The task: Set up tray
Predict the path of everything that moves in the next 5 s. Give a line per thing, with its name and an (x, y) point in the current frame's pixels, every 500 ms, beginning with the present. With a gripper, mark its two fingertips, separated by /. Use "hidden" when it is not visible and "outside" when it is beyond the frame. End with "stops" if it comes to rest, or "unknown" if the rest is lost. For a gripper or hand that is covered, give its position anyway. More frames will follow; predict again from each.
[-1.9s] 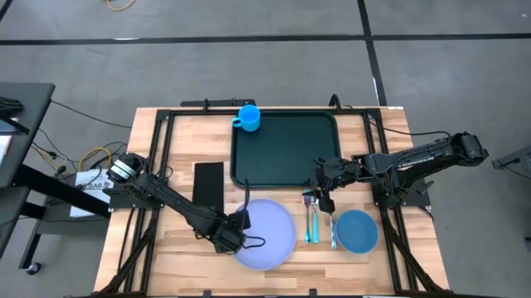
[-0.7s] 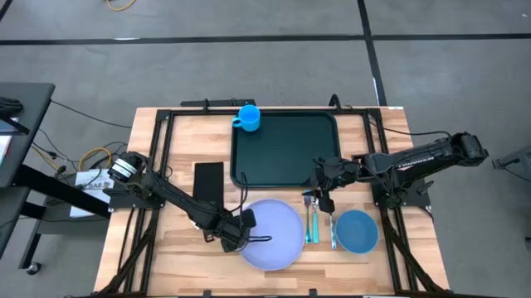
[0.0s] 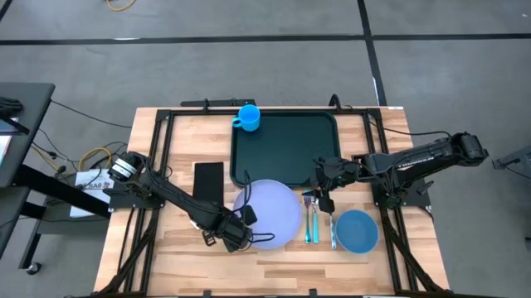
lavender plate: (267, 214) (268, 192) (268, 170) (268, 153) (267, 154) stops
robot's left gripper: (237, 227)/(237, 227) (242, 212)/(242, 212) (243, 182)/(243, 182) (246, 172)/(246, 172) (245, 174)/(245, 174) (245, 175)/(244, 176) (249, 173)/(244, 178) (240, 179)/(236, 188) (233, 190)/(227, 200) (214, 163)/(216, 171) (216, 164)/(218, 174)
robot's right gripper: (302, 195)/(301, 187) (302, 195)/(301, 187) (302, 195)/(301, 187) (303, 195)/(302, 187) (302, 195)/(301, 187) (303, 195)/(302, 187) (303, 195)/(302, 187) (301, 194)/(300, 187) (325, 193)/(326, 187) (353, 208)/(352, 201) (358, 218)/(360, 211)

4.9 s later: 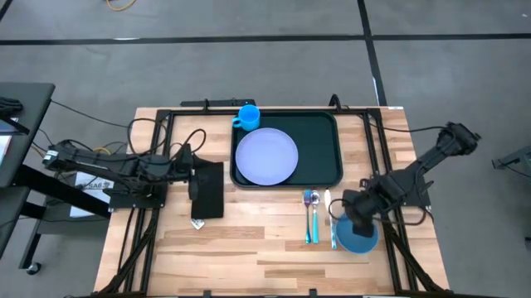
blue bowl: (357, 231) (357, 231) (357, 231) (357, 231) (356, 236) (349, 234) (325, 200) (294, 166) (277, 156) (269, 149) (268, 147)
robot's left gripper: (216, 164)/(218, 173) (217, 165)/(219, 175) (217, 165)/(219, 175) (217, 165)/(219, 175) (217, 165)/(219, 175) (217, 165)/(219, 175) (218, 166)/(220, 176) (220, 171)/(219, 182) (219, 177)/(218, 188) stops
robot's right gripper: (356, 217)/(357, 210) (361, 219)/(362, 212) (361, 217)/(363, 210) (360, 219)/(362, 213) (360, 220)/(360, 219) (355, 223)/(355, 222) (330, 188)/(330, 188) (291, 149)/(291, 149) (275, 144)/(275, 144) (273, 139)/(273, 139) (275, 135)/(275, 135)

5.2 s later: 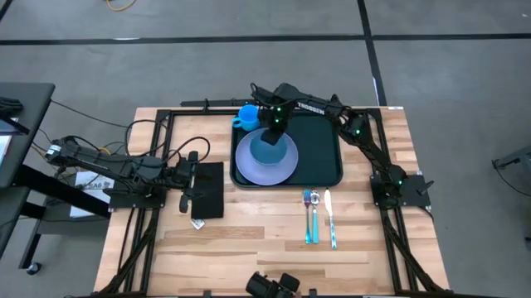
robot's left gripper: (219, 179)/(217, 190) (219, 179)/(217, 190) (219, 179)/(217, 190) (219, 179)/(217, 190) (227, 186)/(226, 196) (241, 187)/(242, 197) (221, 207)/(222, 216) (206, 212)/(207, 222) (204, 212)/(204, 221) (205, 218)/(205, 219) (205, 210)/(205, 210)
robot's right gripper: (275, 139)/(275, 139) (275, 139)/(275, 138) (274, 141)/(277, 137) (280, 135)/(284, 127) (293, 120)/(297, 111) (313, 140)/(317, 130) (308, 165)/(309, 154) (301, 171)/(303, 160) (302, 170)/(303, 159) (302, 170)/(303, 159) (299, 182)/(299, 171)

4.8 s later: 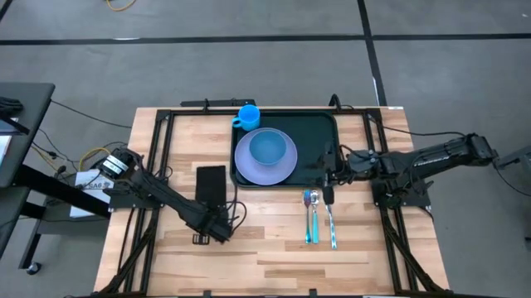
black cloth napkin: (211, 194) (217, 198) (231, 188) (239, 186) (243, 185) (246, 183) (251, 183) (275, 188) (303, 195) (307, 187) (315, 180)
robot's left gripper: (205, 215)/(205, 215) (212, 201)/(212, 201) (226, 194)/(226, 194) (227, 187)/(227, 187) (228, 187)/(227, 187) (228, 185)/(228, 187) (232, 171)/(231, 181) (215, 139)/(216, 150) (210, 144)/(213, 154) (215, 151)/(217, 161) (216, 153)/(218, 163)
robot's right gripper: (300, 179)/(301, 168) (292, 183)/(292, 172) (278, 190)/(278, 178) (254, 199)/(253, 187) (239, 195)/(239, 184) (244, 186)/(244, 186) (248, 184)/(248, 184) (277, 177)/(277, 177) (305, 201)/(305, 201) (307, 187)/(307, 187) (316, 167)/(316, 167)

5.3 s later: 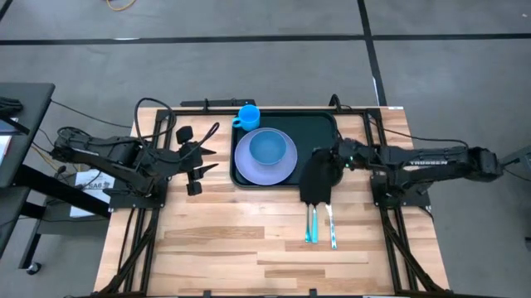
black cloth napkin: (318, 177) (317, 167) (317, 159) (318, 154) (324, 151) (327, 174) (321, 189) (318, 189) (319, 172) (316, 159) (315, 154)
robot's right gripper: (319, 157)/(319, 157) (322, 144)/(322, 144) (312, 147)/(312, 147) (315, 144)/(315, 144) (326, 156)/(326, 156) (329, 162)/(329, 162) (325, 187)/(325, 187) (319, 175)/(319, 175) (319, 152)/(319, 152) (315, 139)/(315, 139) (314, 137)/(314, 137)

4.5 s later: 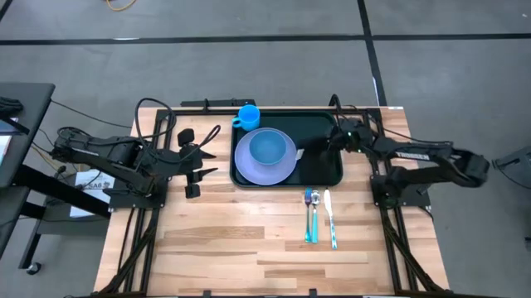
black cloth napkin: (316, 159) (315, 154) (314, 150) (314, 148) (314, 149) (314, 150) (314, 150) (314, 150) (316, 150) (319, 150) (321, 149)
robot's right gripper: (315, 139)/(315, 139) (314, 137)/(314, 137) (316, 134)/(316, 134) (315, 137)/(316, 135) (314, 137)/(319, 131) (323, 126)/(332, 116) (317, 152)/(319, 147) (321, 163)/(322, 163) (335, 160)/(335, 160) (329, 161)/(329, 161) (325, 157)/(325, 157)

